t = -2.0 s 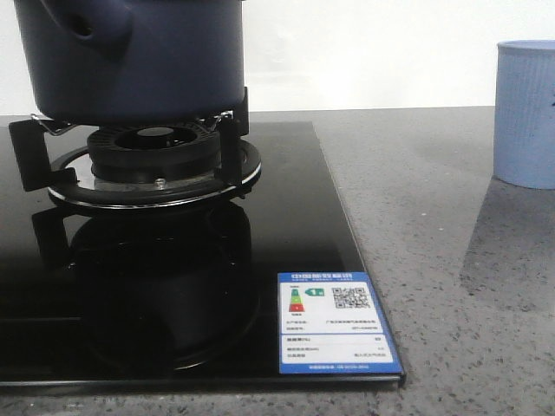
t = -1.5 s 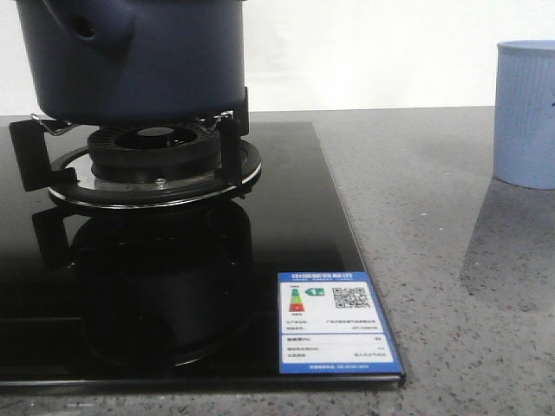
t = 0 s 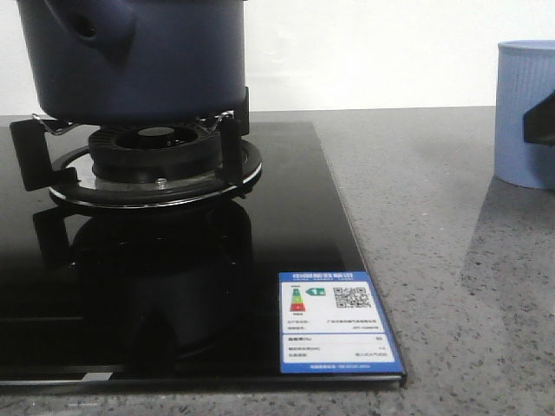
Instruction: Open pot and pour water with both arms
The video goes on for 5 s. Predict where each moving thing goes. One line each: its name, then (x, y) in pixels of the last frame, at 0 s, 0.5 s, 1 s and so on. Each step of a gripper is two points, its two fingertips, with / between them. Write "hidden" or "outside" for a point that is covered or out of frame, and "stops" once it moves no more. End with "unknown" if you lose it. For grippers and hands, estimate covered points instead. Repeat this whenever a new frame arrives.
light blue ribbed cup: (536, 115) (536, 115) (526, 79) (516, 42) hidden hidden hidden hidden hidden hidden hidden
right black gripper: (525, 127)/(542, 108) (495, 140)/(513, 120) (482, 106)/(501, 90) (469, 71)/(489, 60) outside outside outside outside outside outside outside

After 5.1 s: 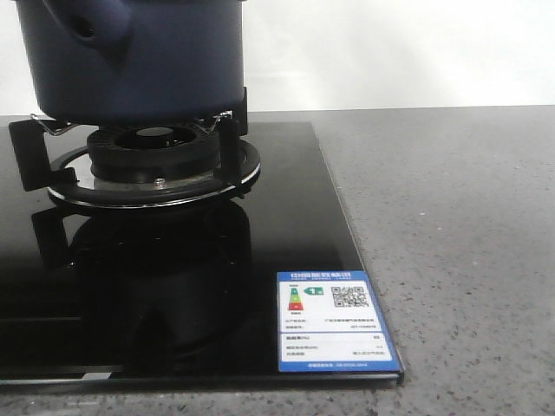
light blue ribbed cup: hidden hidden hidden hidden hidden (553, 36) (536, 94) (531, 109) (530, 110) (532, 114) (531, 114)
right black gripper: outside outside outside outside outside (530, 51)/(545, 45) (496, 118)/(515, 105) (486, 136)/(506, 120) (485, 135)/(505, 119) (490, 126)/(508, 109) (536, 159)/(552, 130)

